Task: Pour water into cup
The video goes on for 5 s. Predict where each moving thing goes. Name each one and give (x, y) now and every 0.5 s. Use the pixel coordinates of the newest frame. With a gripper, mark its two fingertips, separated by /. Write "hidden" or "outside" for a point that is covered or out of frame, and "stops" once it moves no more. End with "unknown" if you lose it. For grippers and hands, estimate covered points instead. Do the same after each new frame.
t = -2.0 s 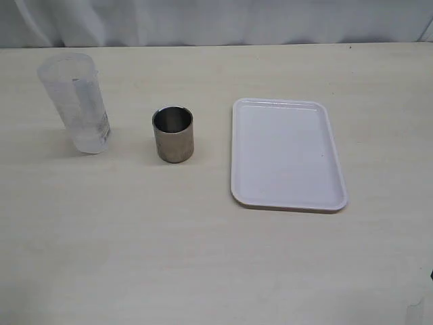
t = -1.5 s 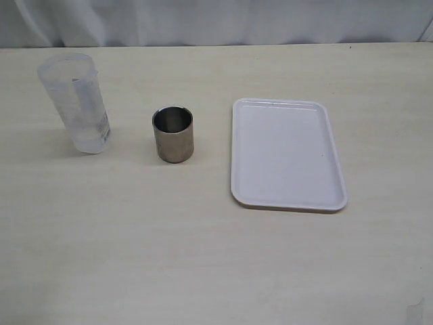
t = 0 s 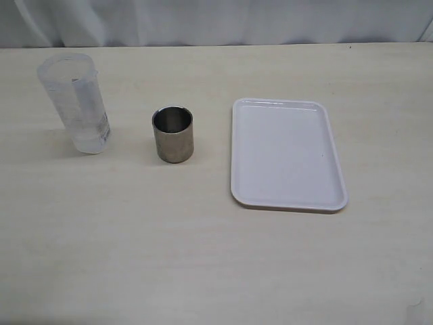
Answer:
robot's left gripper: outside outside/(31, 98) (19, 90)/(80, 112) (45, 91)/(97, 110) (64, 82)/(111, 103) (68, 78)/(114, 99) (74, 81)/(108, 96) (75, 84)/(108, 96) stops
robot's right gripper: outside (369, 56)/(425, 39) (347, 61)/(400, 46) (348, 59)/(401, 44) (344, 62)/(397, 45) (296, 84)/(338, 62) (229, 112)/(261, 79) (207, 115)/(235, 83) (205, 116)/(234, 85) (197, 132)/(223, 94) (171, 143)/(194, 106)

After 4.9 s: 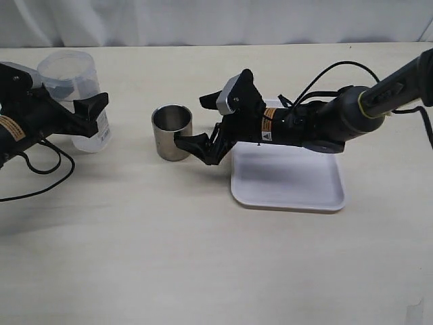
robot's right gripper: (174, 140)/(197, 102) (156, 149)/(177, 112) (148, 153)/(169, 116) (148, 151)/(170, 115) (141, 144)/(164, 109) (139, 141)/(164, 109) (142, 150)/(166, 117) (147, 144)/(163, 121) stops

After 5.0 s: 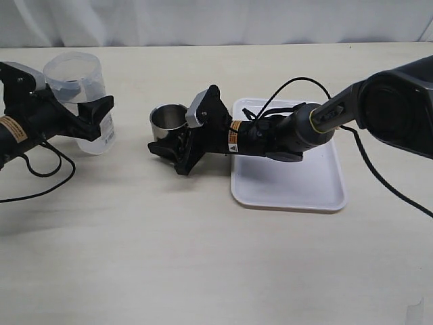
clear plastic container: (81, 102) (94, 86) (127, 74) (135, 74) (137, 76) (138, 77) (139, 78) (141, 77) (152, 77) (152, 75) (149, 72)
robot's left gripper: (83, 85)/(114, 99) (95, 65)/(125, 85) (129, 55)/(153, 84) (134, 55)/(152, 91) (137, 53)/(151, 93) (141, 49)/(151, 89) (143, 49)/(149, 89) (145, 45)/(150, 85) (157, 43)/(159, 83) (157, 45)/(157, 84) (157, 45)/(154, 82)

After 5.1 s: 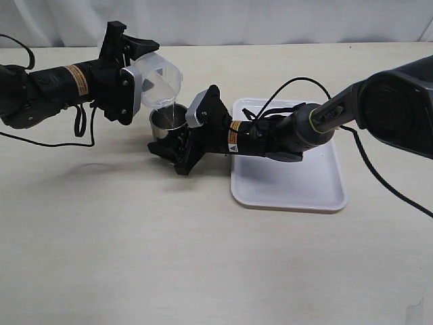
clear plastic container: (149, 72) (145, 67) (145, 60) (144, 53) (145, 50) (146, 48) (150, 47) (153, 51) (141, 38) (82, 18) (20, 12)
robot's left gripper: (158, 45)/(154, 82) (159, 45)/(153, 80) (163, 39)/(156, 73) (163, 36)/(154, 67) (165, 33)/(155, 63) (166, 29)/(157, 59) (167, 26)/(159, 55) (165, 25)/(166, 63) (151, 14)/(171, 57) outside/(115, 9) outside

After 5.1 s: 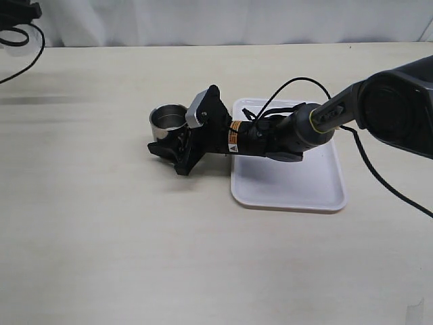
clear plastic container: (8, 12) (19, 35) (21, 38) (22, 39) stops
robot's left gripper: outside (6, 28)/(41, 28) (9, 29)/(44, 29) (7, 31)/(48, 31) (9, 51)/(51, 50) outside/(24, 28) outside outside stops

